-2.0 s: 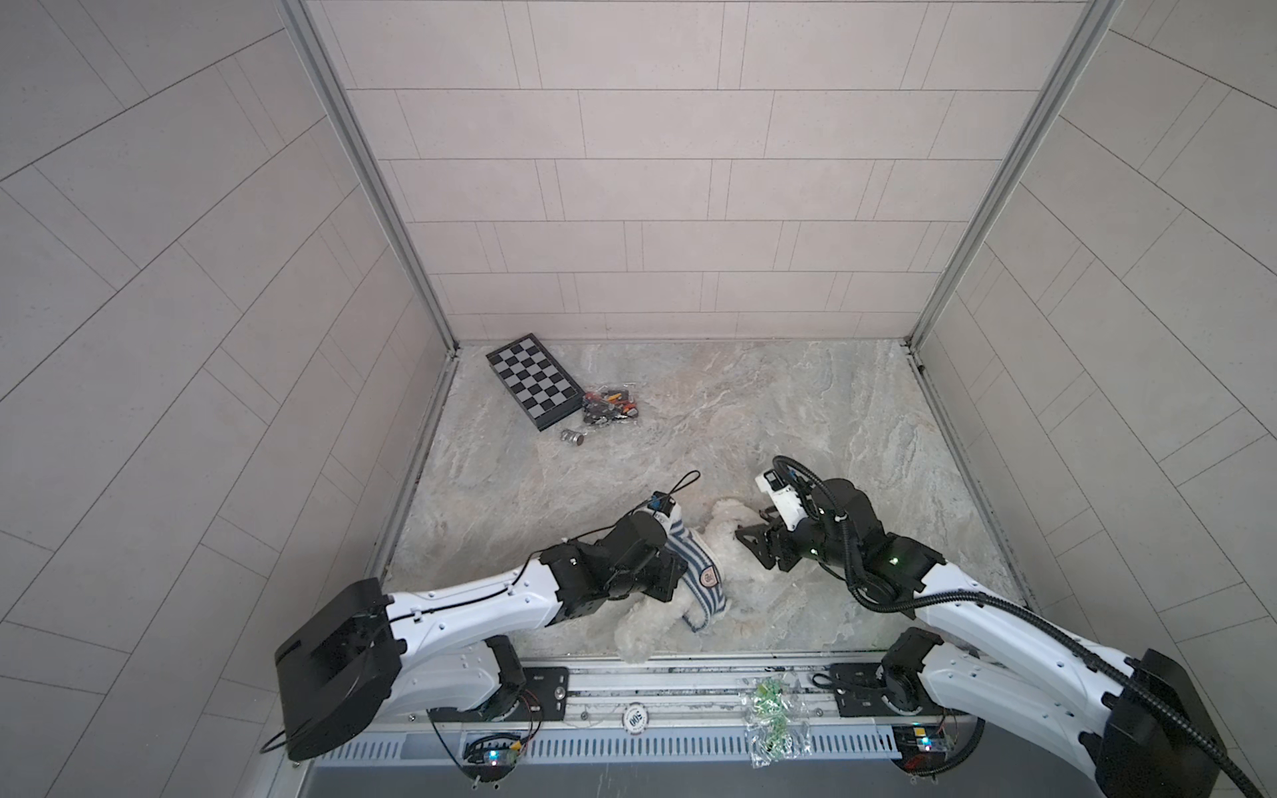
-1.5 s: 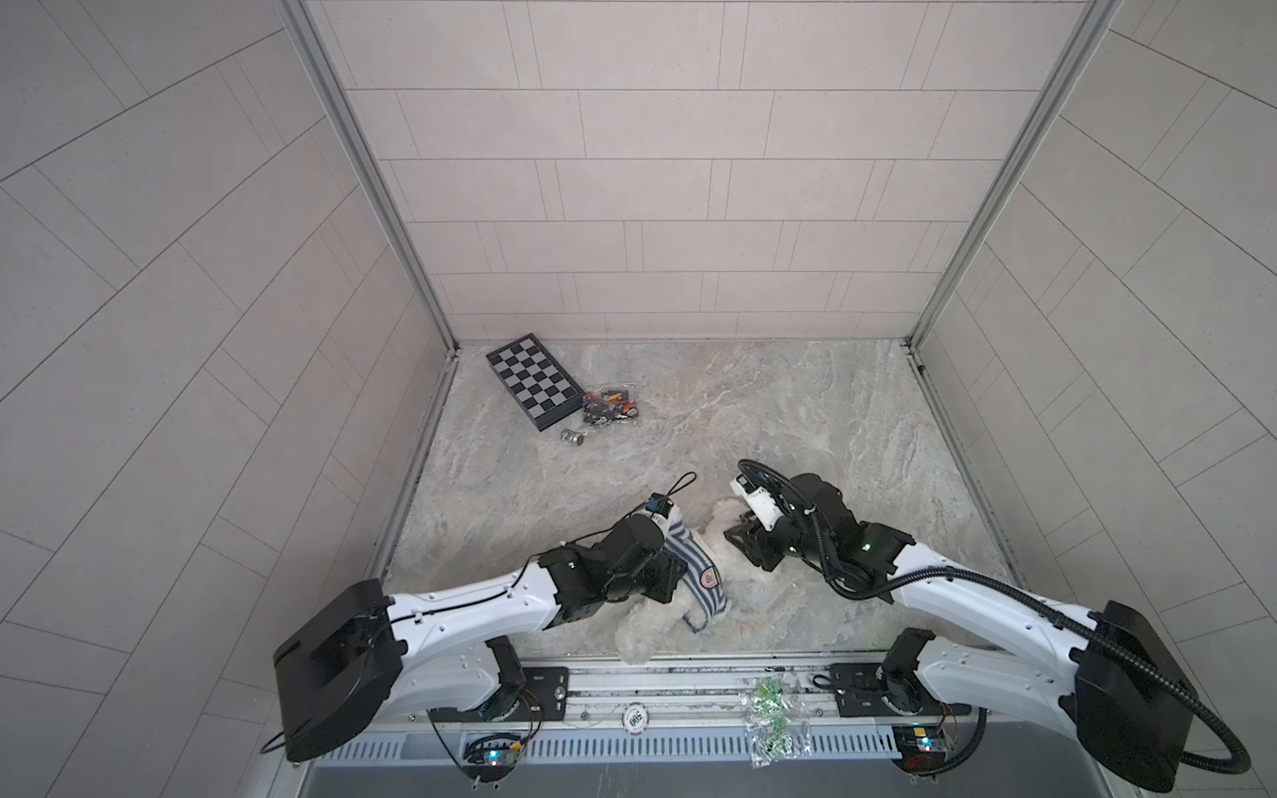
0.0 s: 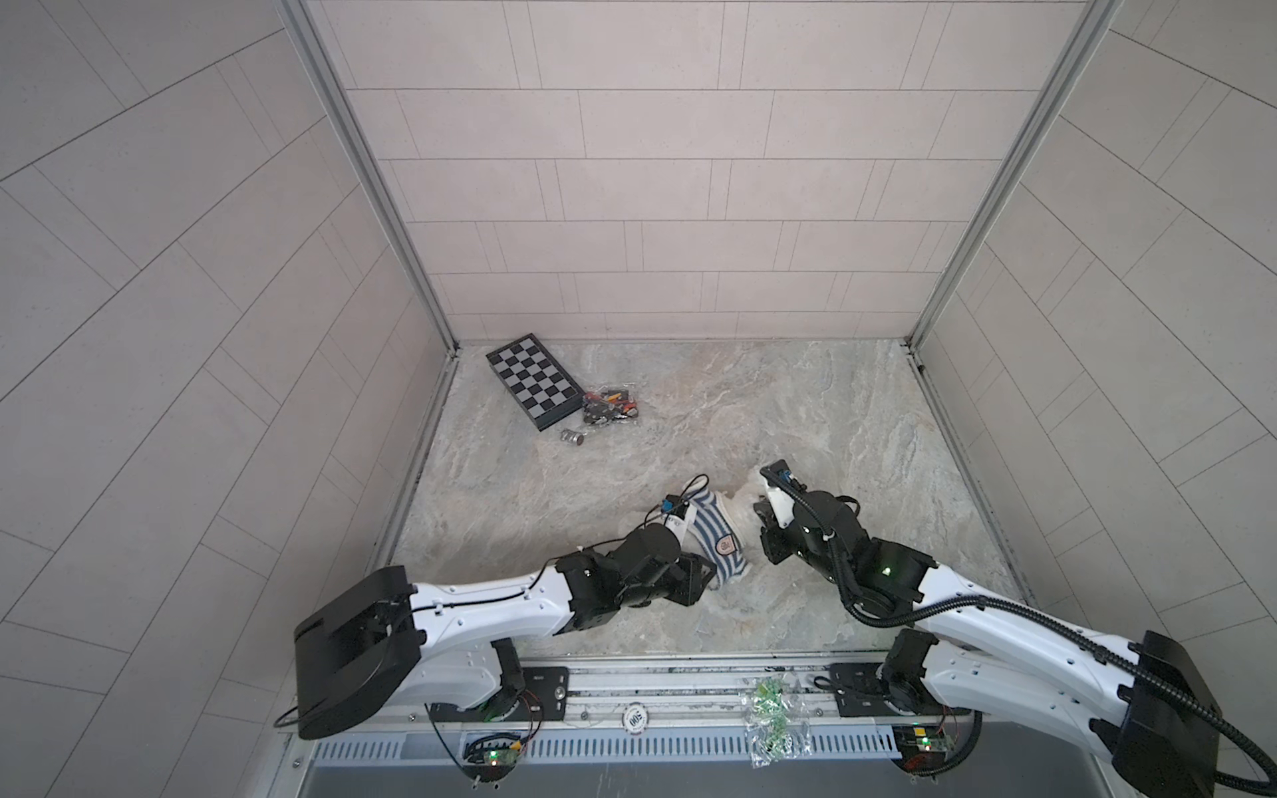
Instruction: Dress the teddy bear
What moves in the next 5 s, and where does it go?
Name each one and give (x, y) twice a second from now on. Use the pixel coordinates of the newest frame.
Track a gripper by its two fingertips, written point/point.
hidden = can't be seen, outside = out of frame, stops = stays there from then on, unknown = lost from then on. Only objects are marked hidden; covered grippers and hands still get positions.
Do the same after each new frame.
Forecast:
left gripper: (714, 567)/(708, 579) (721, 555)/(716, 567) (724, 549)/(720, 561) (707, 546)/(704, 557) (669, 534)/(667, 543) (675, 538)/(672, 546) (692, 566)/(685, 576) (704, 586)/(697, 596) (706, 583)/(701, 593) (688, 576)/(684, 586) (670, 567)/(666, 575)

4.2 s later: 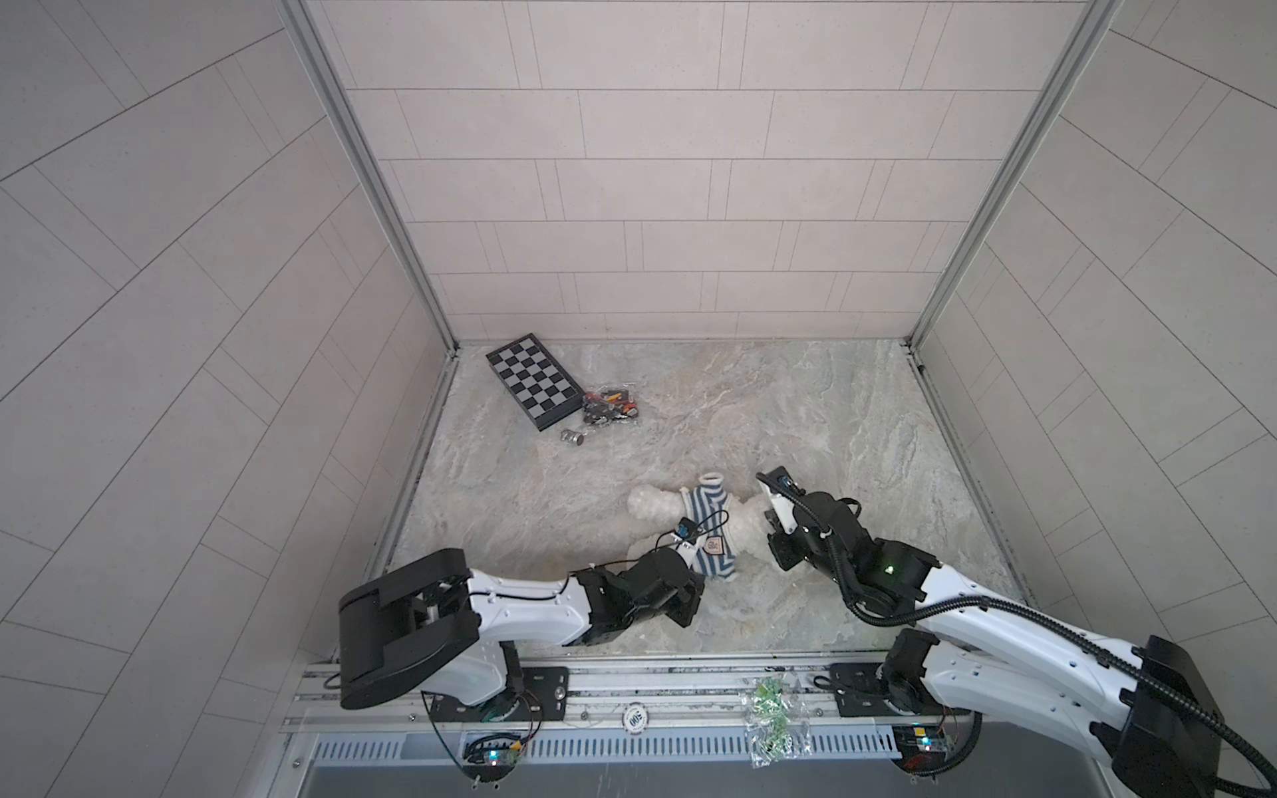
white teddy bear: (712, 527) (722, 533) (718, 529) (715, 531) (712, 531) (712, 528) (710, 535) (696, 541) (686, 546) (679, 545) (691, 543)
blue striped sweater: (708, 529) (708, 533) (702, 527) (700, 529) (697, 531) (691, 525) (696, 535) (689, 544) (681, 549) (680, 547) (694, 541)
left gripper: (704, 581)/(700, 591) (676, 573)/(672, 583) (666, 563)/(663, 571) (667, 565)/(663, 573) (666, 565)/(662, 573) (659, 556)/(655, 564) (670, 571)/(666, 579) (670, 558)/(665, 566) (646, 524)/(642, 534) (637, 533)/(633, 547) (665, 560)/(660, 574)
right gripper: (764, 513)/(768, 537) (774, 515)/(778, 539) (776, 513)/(780, 539) (773, 513)/(779, 535) (767, 513)/(777, 531) (767, 514)/(777, 530) (758, 513)/(770, 527) (745, 519)/(756, 528) (732, 518)/(742, 525) (712, 496)/(722, 508) (698, 480)/(709, 494)

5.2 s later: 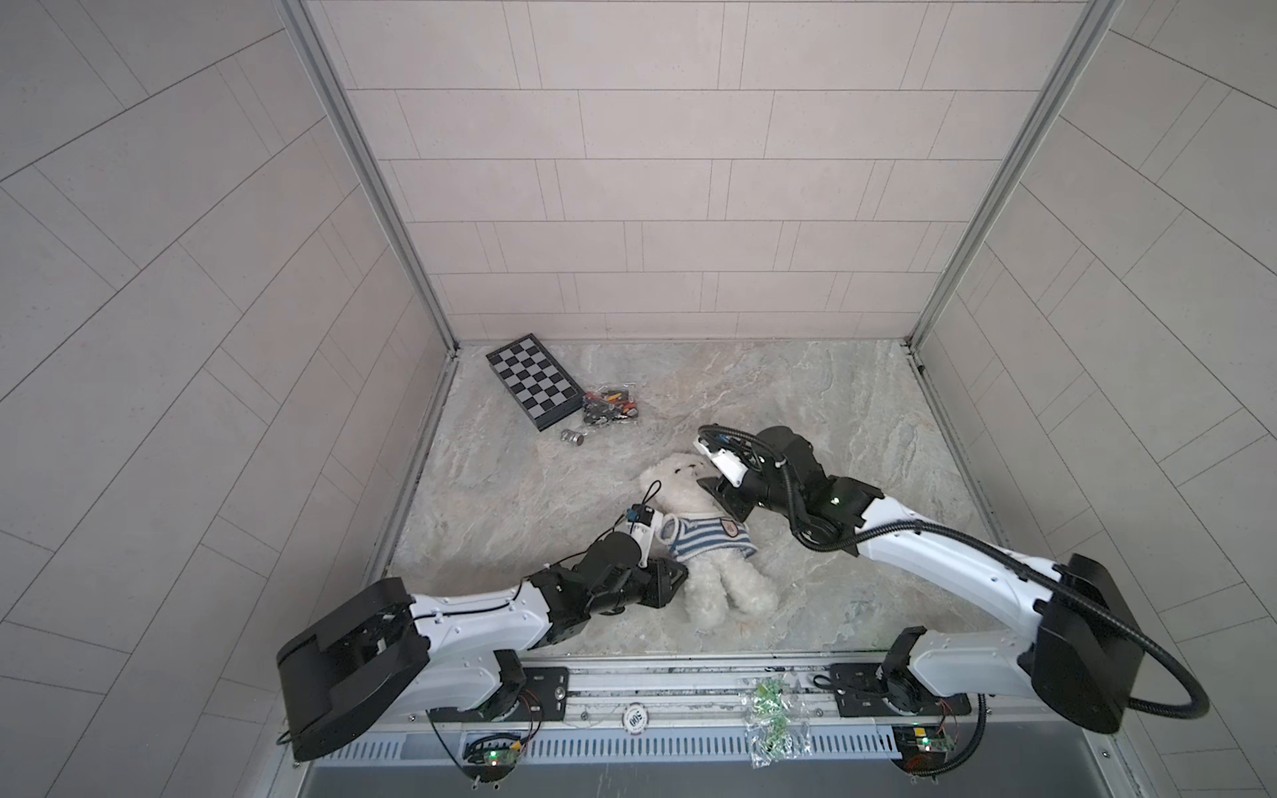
left gripper: (688, 569)/(682, 581) (692, 563)/(687, 574) (677, 549)/(672, 558) (668, 541)/(664, 550) (676, 549)/(672, 559) stops
right gripper: (698, 481)/(710, 493) (697, 519)/(708, 529) (701, 539)/(710, 550) (704, 543)/(713, 555) (703, 548)/(714, 561) (702, 549)/(714, 565) (702, 549)/(714, 567) (702, 551)/(714, 567) (702, 557)/(713, 569) (705, 566)/(715, 575) (716, 557)/(724, 574)

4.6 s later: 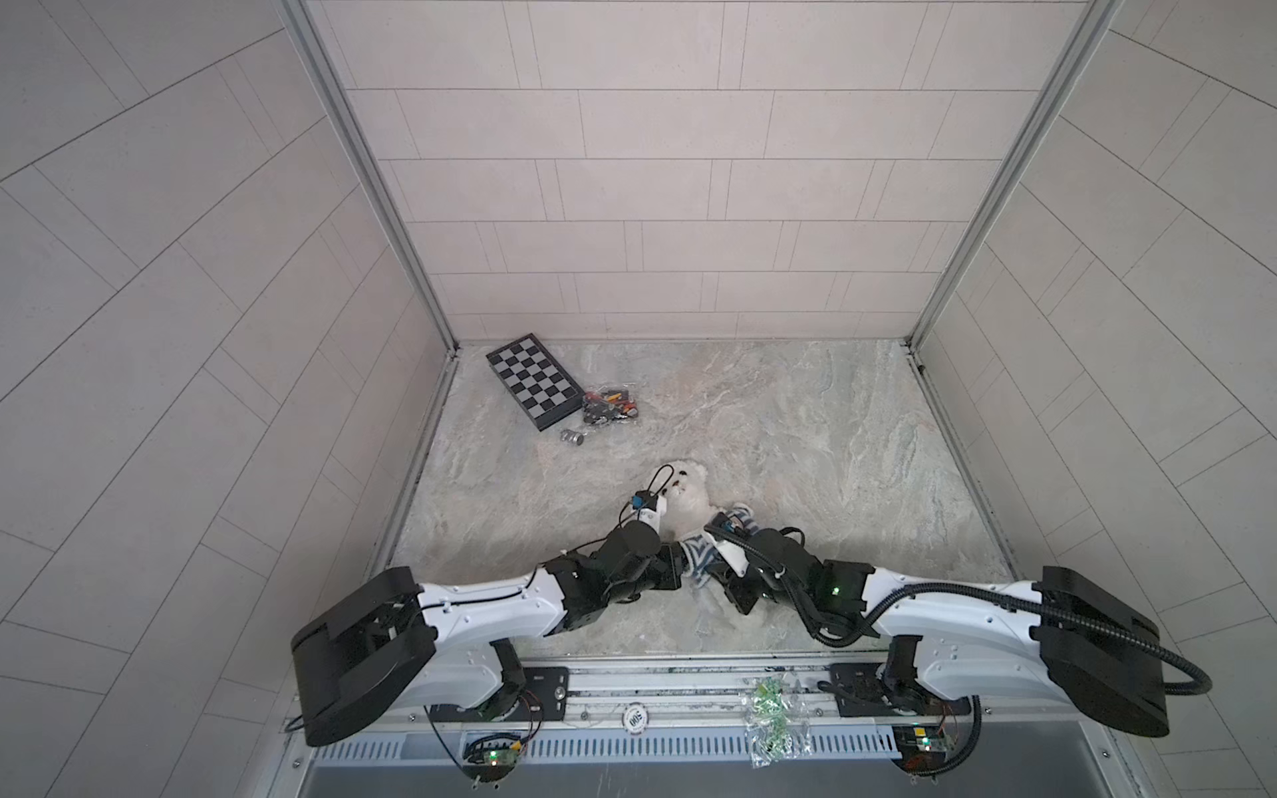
right gripper: (706, 567)/(716, 577) (719, 554)/(727, 573) (722, 549)/(730, 573) (723, 549)/(732, 572) (725, 550)/(734, 571) (728, 550)/(738, 569) (743, 543)/(751, 559) (729, 559)/(739, 568) (722, 556)/(732, 566) (735, 534)/(745, 550) (732, 540)/(743, 552)

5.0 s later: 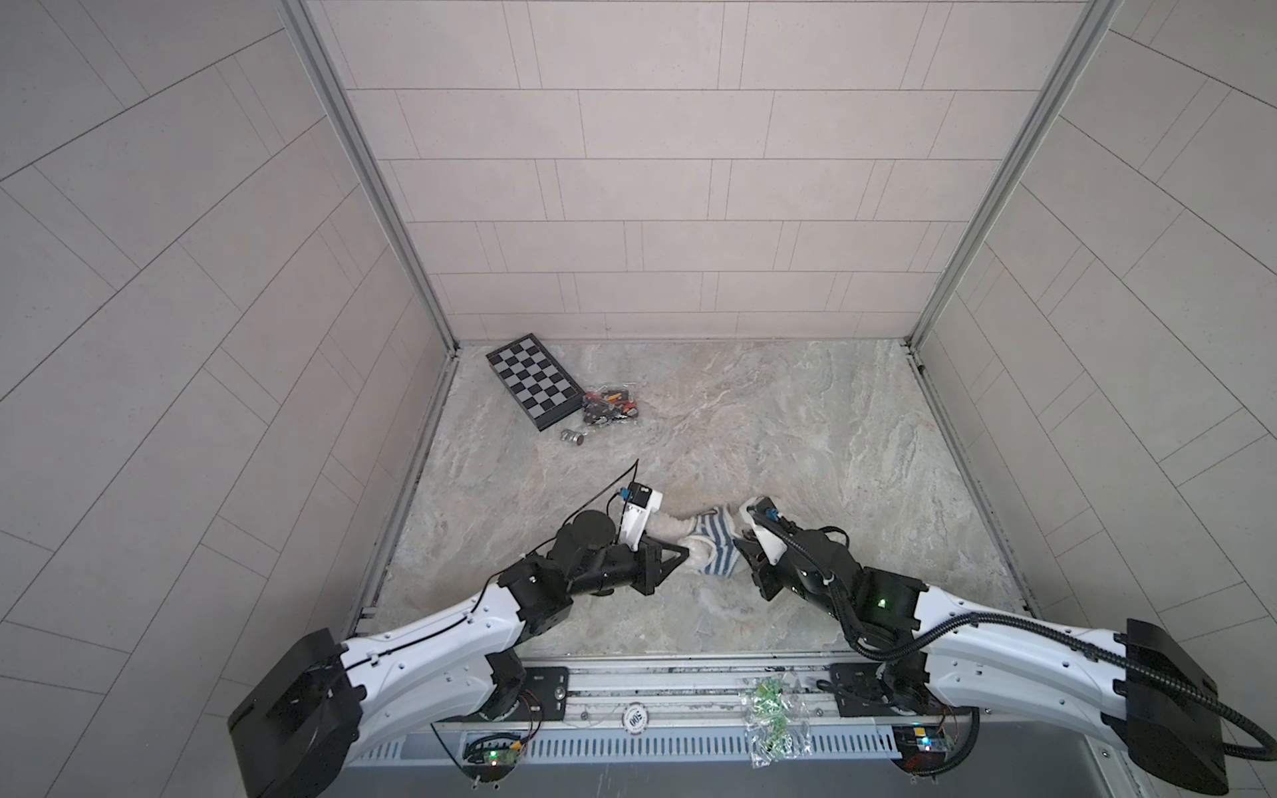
left gripper: (690, 551)/(686, 557) (676, 569)/(670, 577) (651, 549)/(646, 559) (654, 533)/(651, 543) (651, 536)/(647, 546) (654, 537)/(649, 546) (660, 535)/(655, 544) (675, 527)/(668, 541) stops
right gripper: (732, 541)/(742, 553) (712, 529)/(720, 543) (702, 535)/(712, 553) (706, 537)/(716, 551) (685, 528)/(693, 544) (689, 524)/(696, 541) (701, 522)/(707, 539) (712, 526)/(719, 543) (715, 533)/(724, 547) (707, 543)/(717, 554) (734, 525)/(742, 537)

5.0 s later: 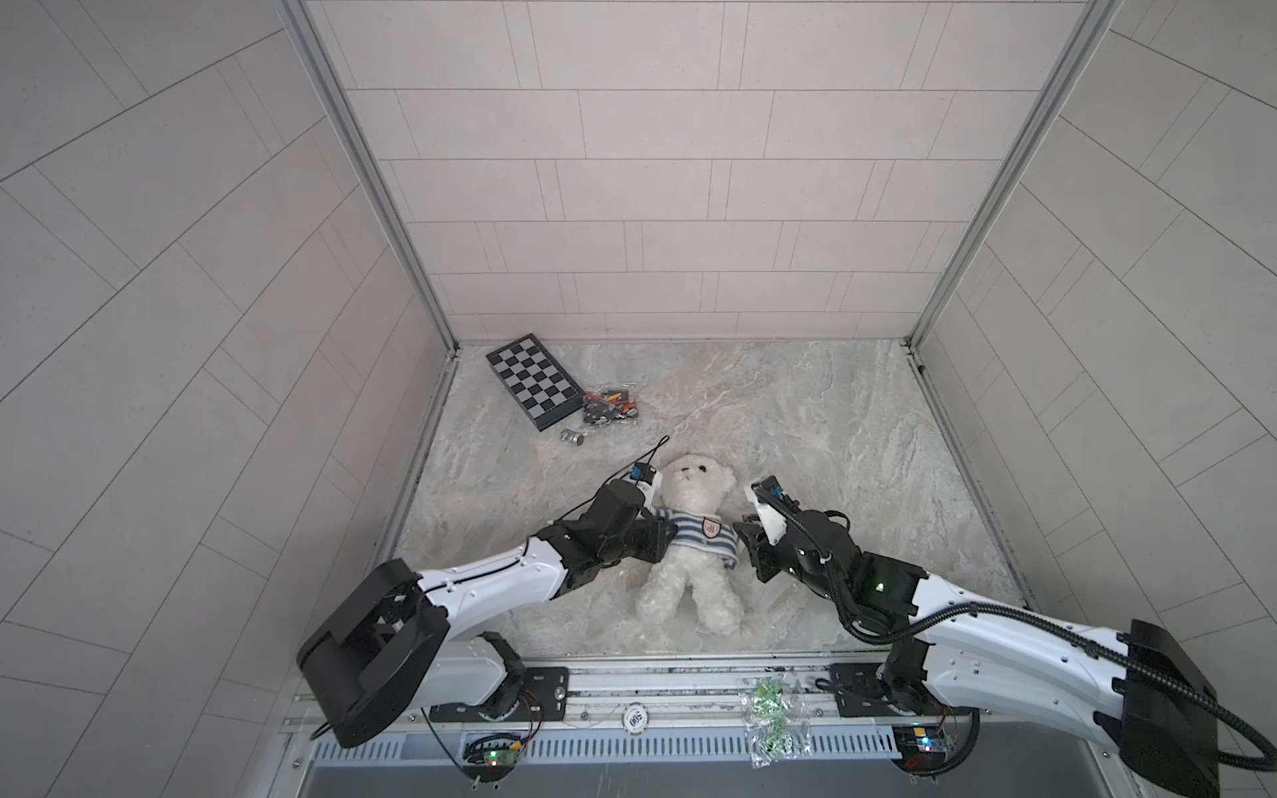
white teddy bear: (692, 541) (687, 539) (676, 537) (670, 536) (669, 535) (668, 535) (668, 533) (666, 533) (669, 533) (680, 533) (680, 533)
blue striped sweater: (698, 537) (694, 535) (683, 536) (676, 536) (674, 535) (672, 535) (670, 533) (666, 535) (669, 535) stops
right gripper: (734, 525)/(742, 537) (729, 538)/(737, 548) (714, 543)/(722, 553) (705, 543)/(713, 553) (703, 543)/(712, 553) (700, 543)/(710, 553) (684, 533)/(692, 543) (674, 531)/(682, 541) (683, 527)/(692, 540) (702, 535)/(712, 546) (702, 531)/(712, 543)

